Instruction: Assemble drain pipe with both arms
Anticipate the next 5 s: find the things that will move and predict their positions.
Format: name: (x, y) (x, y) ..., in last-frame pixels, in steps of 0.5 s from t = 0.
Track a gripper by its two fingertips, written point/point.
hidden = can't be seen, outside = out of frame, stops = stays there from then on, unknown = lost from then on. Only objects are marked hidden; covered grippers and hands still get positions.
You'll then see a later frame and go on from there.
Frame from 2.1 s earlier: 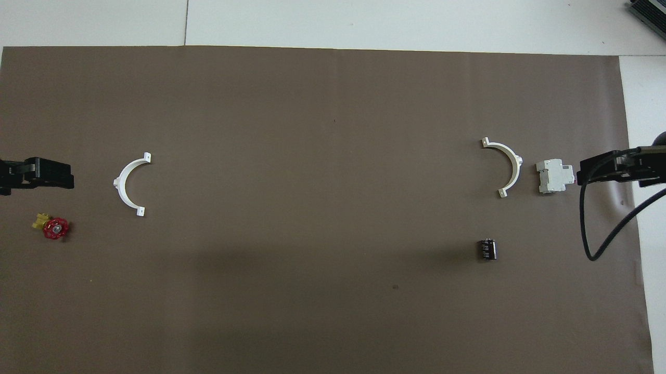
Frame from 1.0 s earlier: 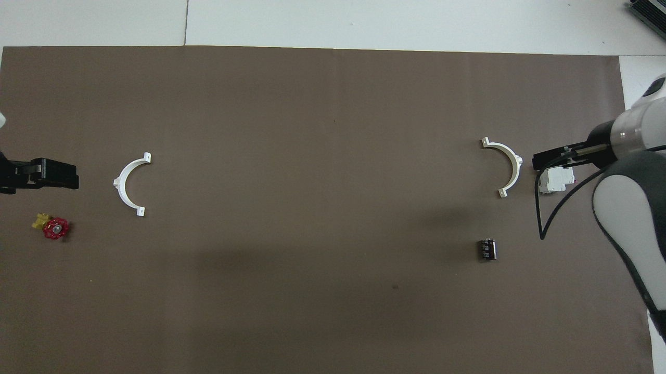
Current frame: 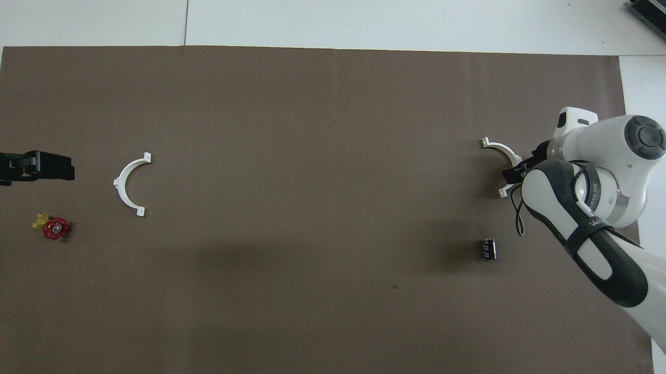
white half-ring pipe clamp: (504, 167) (492, 164) (480, 161) (466, 158) (381, 169) (342, 180) (339, 185) (336, 190) stops
robot's right gripper: (535, 153)/(508, 172) (529, 156)/(506, 171) (518, 159)/(512, 163) (485, 146)/(478, 149) (398, 165)/(390, 166) (360, 181)/(352, 181) (355, 185)/(348, 184) (351, 191)/(343, 191) (356, 190)/(337, 190) (394, 170)/(353, 168) (521, 159)/(473, 158)

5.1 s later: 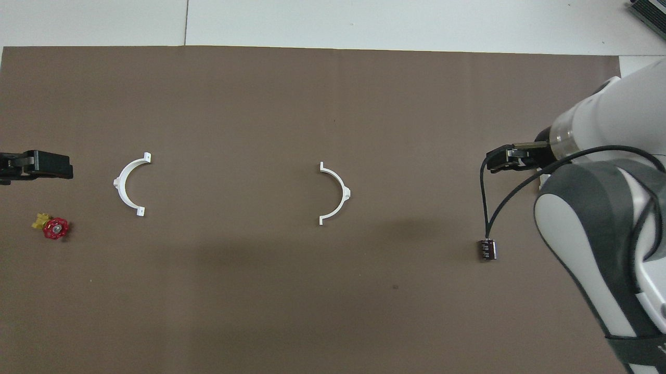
white half-ring pipe clamp: (132, 184) (132, 184) (132, 184) (132, 184) (132, 184) (132, 184) (135, 183) (147, 181) (181, 174) (246, 180) (287, 193)
robot's left gripper: (61, 170)/(2, 176) (80, 174)/(27, 183) (113, 174)/(69, 185) (121, 186)/(83, 200) (135, 182)/(101, 197) (136, 181)/(102, 197) (142, 183)/(119, 192) (134, 187)/(131, 188) (150, 171)/(147, 172) (240, 189)/(238, 190) (290, 201)/(288, 203)
robot's right gripper: (545, 167)/(495, 166) (617, 182)/(566, 182) (649, 177)/(595, 178) (665, 177)/(606, 176) (643, 176)/(584, 177) stops

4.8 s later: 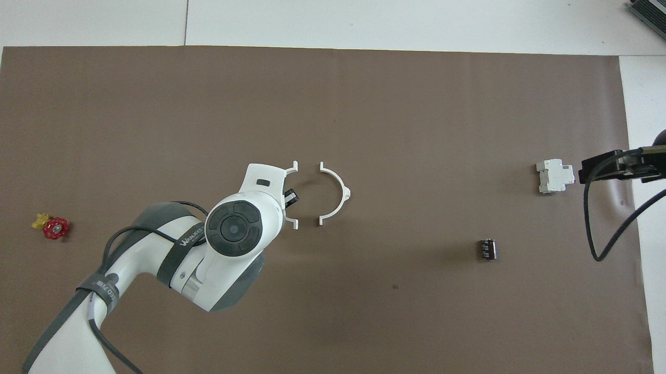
white half-ring pipe clamp: (282, 195) (293, 190) (294, 186) (292, 187) (296, 192) (302, 194) stops
robot's left gripper: (275, 203)/(272, 205) (295, 200)/(293, 202) (288, 192)/(286, 193) (285, 195)/(283, 197) (291, 199)/(289, 201) (298, 204)/(296, 205) (299, 204)/(296, 205) (299, 201)/(297, 203) (299, 201)/(297, 203) (300, 200)/(295, 203) (311, 191)/(284, 211)

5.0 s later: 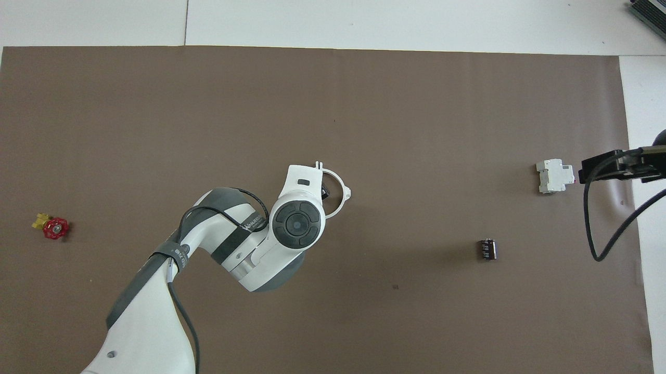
robot's left gripper: (312, 191)/(283, 212) (307, 192)/(278, 213) (291, 183)/(258, 206) (224, 192)/(179, 208) (138, 202)/(83, 211) (72, 209)/(14, 213) (45, 199)/outside (47, 191)/outside (51, 187)/outside (49, 188)/outside (54, 187)/outside

